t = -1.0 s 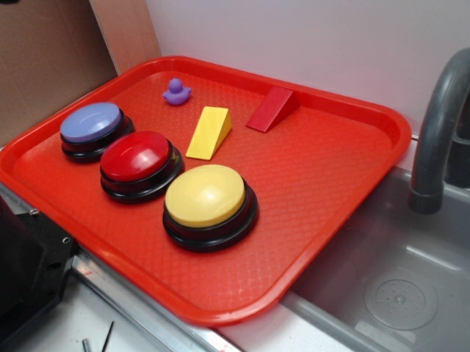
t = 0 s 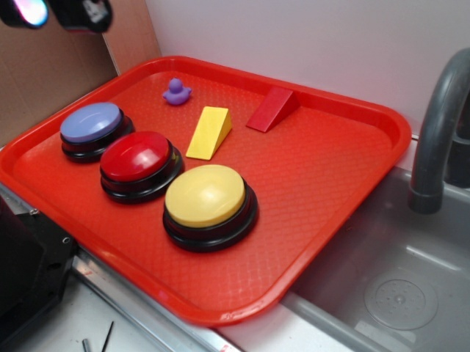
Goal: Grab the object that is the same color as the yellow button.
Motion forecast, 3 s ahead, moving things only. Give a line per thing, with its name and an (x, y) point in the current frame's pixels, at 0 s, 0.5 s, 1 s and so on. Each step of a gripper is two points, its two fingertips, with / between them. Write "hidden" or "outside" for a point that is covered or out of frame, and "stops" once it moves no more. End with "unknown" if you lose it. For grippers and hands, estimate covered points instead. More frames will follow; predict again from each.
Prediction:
yellow wedge block: (210, 132) (210, 132) (210, 132) (216, 131) (218, 132) (201, 102) (172, 50)
red wedge block: (273, 109) (273, 109) (273, 109) (273, 104) (273, 100) stops
robot's right gripper: (44, 25)/(96, 27) (113, 62)/(170, 63) (157, 99)/(211, 101) (195, 128)/(245, 132) (210, 125)/(248, 128) (197, 126)/(235, 130) (174, 45)/(217, 48)

